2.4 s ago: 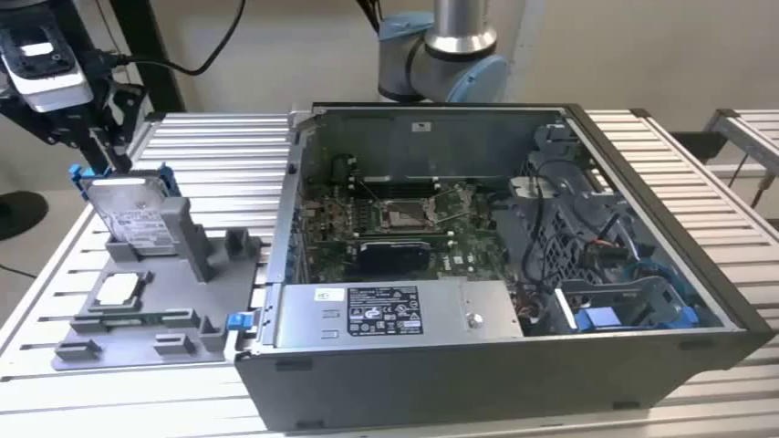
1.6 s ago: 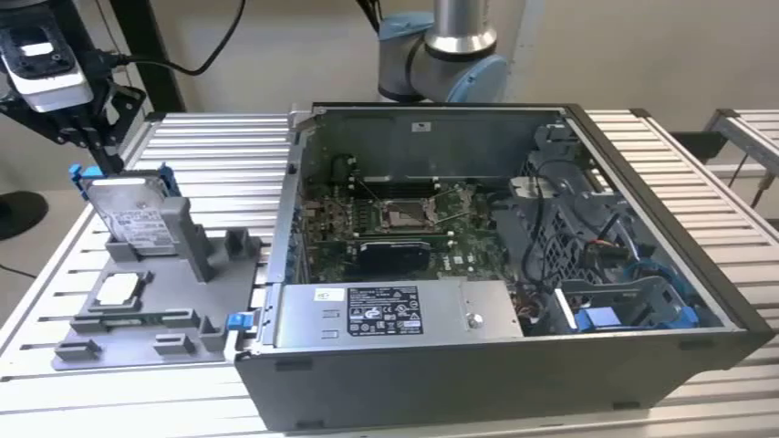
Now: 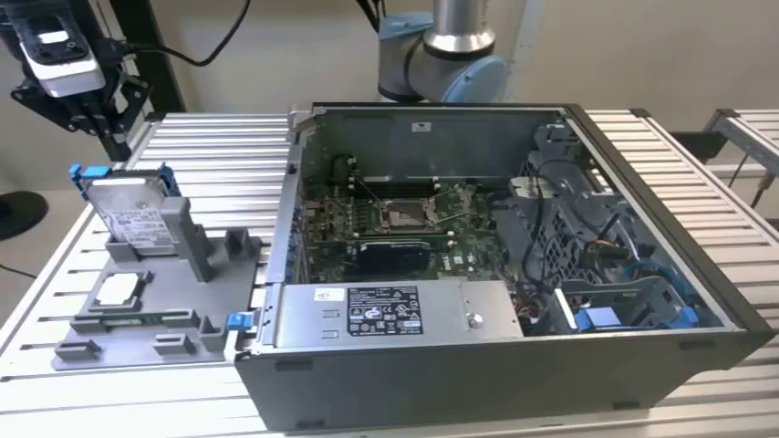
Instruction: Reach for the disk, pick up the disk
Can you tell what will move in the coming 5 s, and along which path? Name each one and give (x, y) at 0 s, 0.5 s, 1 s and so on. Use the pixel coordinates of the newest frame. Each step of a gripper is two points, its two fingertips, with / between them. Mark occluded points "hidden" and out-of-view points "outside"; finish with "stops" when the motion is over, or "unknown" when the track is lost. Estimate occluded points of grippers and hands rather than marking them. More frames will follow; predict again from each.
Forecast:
gripper: (126, 157)/(126, 157) (113, 155)/(113, 155) (94, 156)/(94, 156) (86, 156)/(86, 156) stops

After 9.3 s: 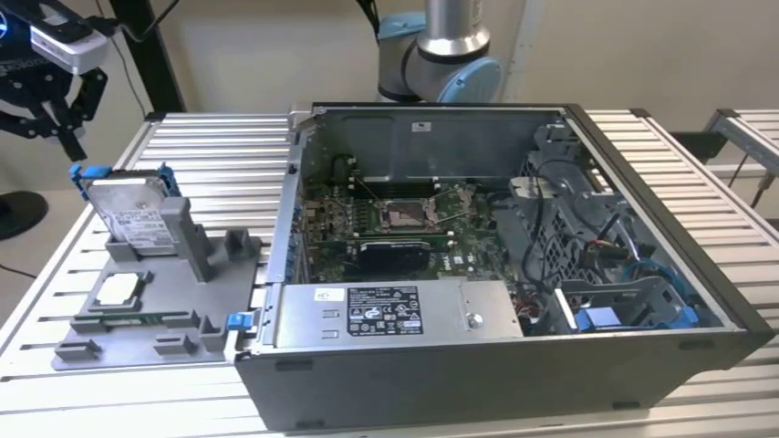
gripper: (81, 156)/(81, 156) (80, 156)/(80, 156) (79, 157)/(79, 157) (79, 157)/(79, 157) (78, 157)/(78, 157) (78, 157)/(78, 157) (79, 158)/(79, 158) (84, 158)/(84, 158) (86, 158)/(86, 158) (86, 158)/(86, 158) (103, 127)/(56, 173)

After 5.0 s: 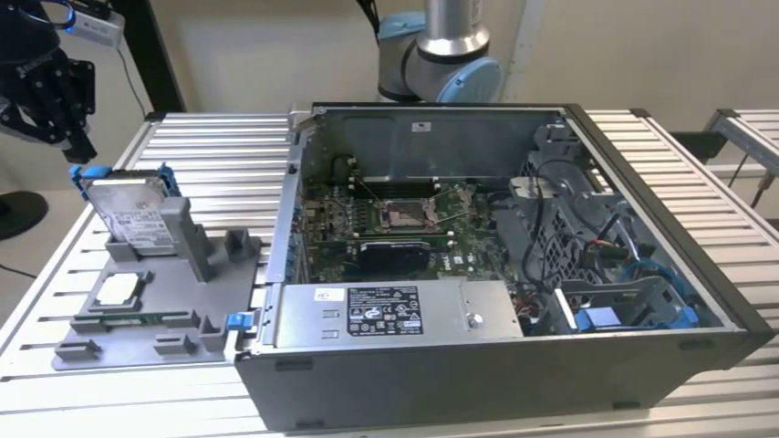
gripper: (103, 127)/(56, 173) (104, 127)/(57, 173) (104, 127)/(57, 173) (107, 130)/(62, 176) (109, 136)/(68, 182) (111, 142)/(74, 188) (113, 147)/(80, 193) (116, 152)/(85, 198) (118, 157)/(90, 203) (121, 163)/(94, 209) (124, 168)/(97, 214)

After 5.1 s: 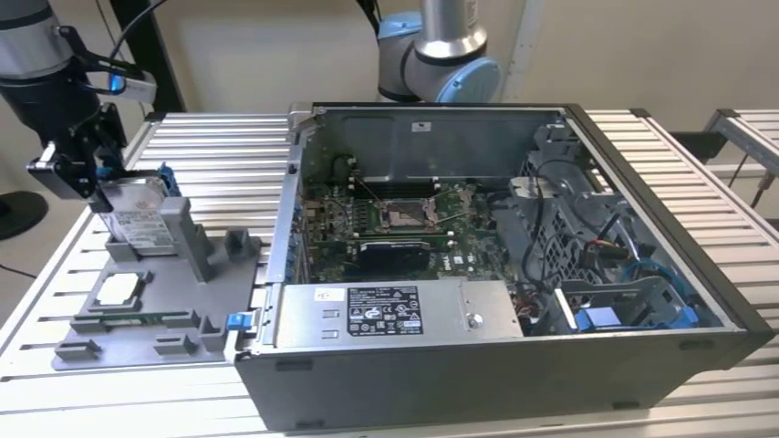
gripper: (125, 169)/(98, 215) (128, 174)/(102, 220) (130, 179)/(105, 225) (132, 182)/(108, 228) (129, 195)/(115, 221) (125, 211)/(125, 211) (125, 211)/(125, 211) (124, 212)/(124, 212) (124, 212)/(124, 212) (123, 209)/(123, 209) (119, 203)/(119, 203)

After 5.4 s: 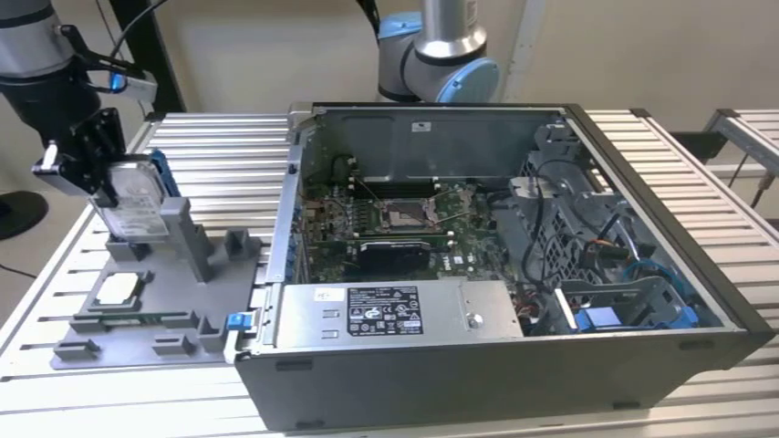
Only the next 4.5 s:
hard disk in blue caddy: (133, 198) (130, 191) (126, 182) (120, 169) (114, 154) (108, 139) (101, 124) (94, 112) (88, 100) (82, 89)
gripper: (116, 197)/(116, 197) (112, 190)/(112, 190) (107, 180)/(107, 180) (99, 166)/(99, 166) (90, 151)/(90, 151) (81, 134)/(81, 134) (73, 121)/(73, 121) (67, 109)/(67, 109) (61, 99)/(61, 99) (54, 86)/(54, 86)

